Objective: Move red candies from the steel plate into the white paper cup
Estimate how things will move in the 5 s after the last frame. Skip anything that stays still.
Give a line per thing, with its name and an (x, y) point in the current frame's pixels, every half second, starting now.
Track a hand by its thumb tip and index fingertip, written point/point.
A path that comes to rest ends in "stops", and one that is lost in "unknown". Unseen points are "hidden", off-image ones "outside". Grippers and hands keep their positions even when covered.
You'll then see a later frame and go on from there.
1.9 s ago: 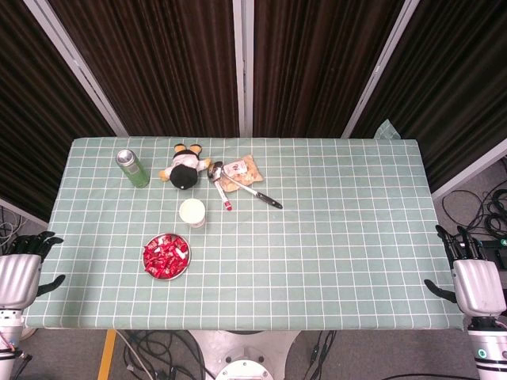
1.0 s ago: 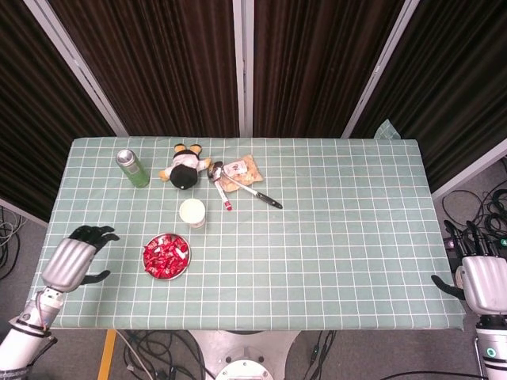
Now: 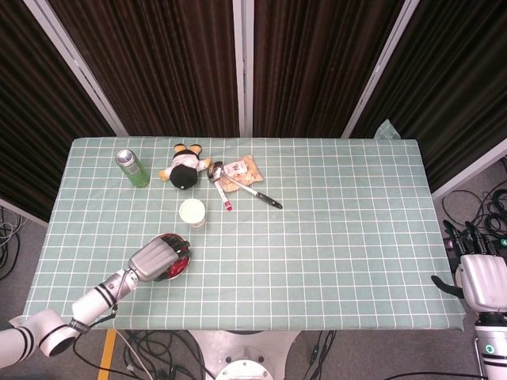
red wrapped candy: (175, 259) (176, 260) (177, 260) (177, 256) (177, 245) (194, 215) stops
left robot hand: (171, 274)/(189, 253) (171, 273)/(186, 254) (171, 270)/(184, 254) (172, 262)/(181, 250) (172, 249)/(179, 237) (189, 218)/(194, 208) (189, 211)/(195, 204) (176, 215)/(190, 196) (162, 268)/(181, 241) (163, 268)/(180, 248) (168, 261)/(176, 251)
right robot hand: (432, 277)/(444, 221) (433, 279)/(446, 222) (434, 279)/(447, 223) (435, 279)/(448, 223) (436, 279)/(450, 223) (440, 280)/(455, 224) (441, 282)/(456, 225) (440, 280)/(454, 224) stops

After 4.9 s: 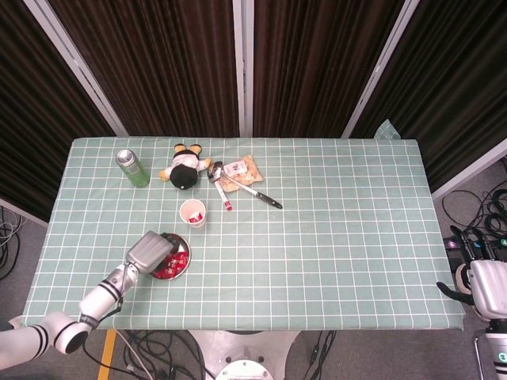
red wrapped candy: (170, 253) (169, 253) (175, 249) (192, 226) (200, 214) (198, 215) stops
left robot hand: (167, 262)/(176, 251) (170, 258)/(176, 250) (177, 252)/(182, 246) (197, 228)/(201, 222) (207, 215)/(210, 210) (199, 215)/(208, 197) (151, 237)/(162, 214) (147, 263)/(160, 241) (147, 261)/(160, 242) stops

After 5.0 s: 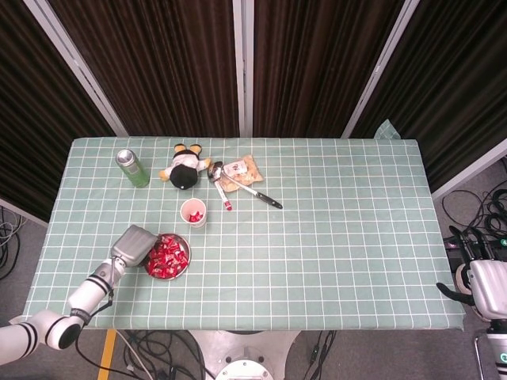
red wrapped candy: (154, 253) (160, 257) (163, 236) (182, 213) (190, 215) stops
red wrapped candy: (150, 260) hidden (150, 260) (150, 260) (150, 260) (150, 260) (150, 260) (150, 260) (151, 258) (154, 256) (159, 255)
left robot hand: (148, 260)/(158, 245) (154, 260)/(162, 251) (158, 238)/(164, 230) (178, 216)/(182, 208) (185, 213)/(194, 200) (159, 236)/(167, 220) (142, 255)/(149, 239) (142, 259)/(148, 245) (146, 261)/(153, 247) (150, 263)/(158, 247) (155, 260)/(161, 248)

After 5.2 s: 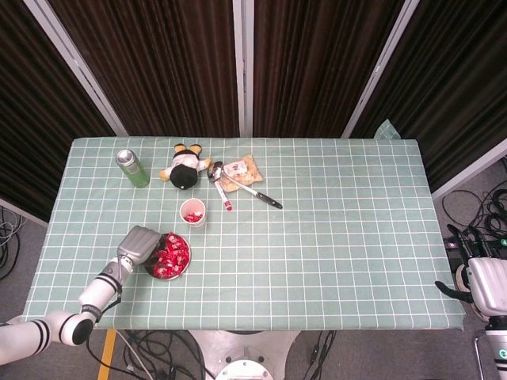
red wrapped candy: (162, 255) (164, 254) (164, 250) (170, 229) (188, 212) stops
left robot hand: (157, 258)/(162, 249) (159, 258)/(162, 249) (156, 252)/(160, 244) (162, 227)/(165, 220) (182, 211)/(184, 205) (184, 211)/(193, 200) (171, 237)/(178, 221) (170, 264)/(177, 247) (172, 260)/(177, 246) (172, 259)/(177, 245) (170, 252)/(174, 241)

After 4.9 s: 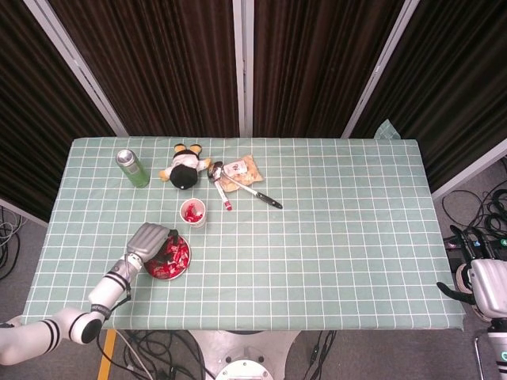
red wrapped candy: (173, 250) (167, 230) (187, 211) (189, 209) (193, 211) stops
red wrapped candy: (169, 240) (169, 240) (169, 240) (169, 240) (169, 240) (169, 240) (169, 240) (169, 240) (169, 241) (167, 237) (180, 217)
left robot hand: (171, 256)/(176, 245) (166, 236)/(169, 226) (185, 217)/(188, 206) (186, 214)/(190, 202) (180, 213)/(187, 199) (165, 233)/(172, 219) (159, 248)/(166, 235) (162, 246)/(170, 234) (165, 247)/(170, 237) (164, 242)/(167, 233) (177, 221)/(179, 212)

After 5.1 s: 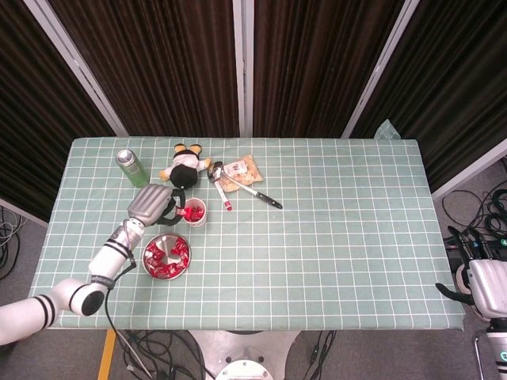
red wrapped candy: (156, 251) (156, 251) (156, 251) (156, 251) (156, 251) (157, 251) (156, 245) (164, 227) (186, 215) (193, 212) (191, 212)
left robot hand: (180, 216)/(182, 207) (188, 215)/(192, 207) (170, 222)/(178, 199) (156, 249)/(163, 236) (155, 257)/(162, 245) (157, 257)/(163, 245) (157, 250)/(161, 242) (166, 232)/(168, 224) (189, 221)/(192, 213) (193, 220)/(202, 210) (153, 232)/(161, 213)

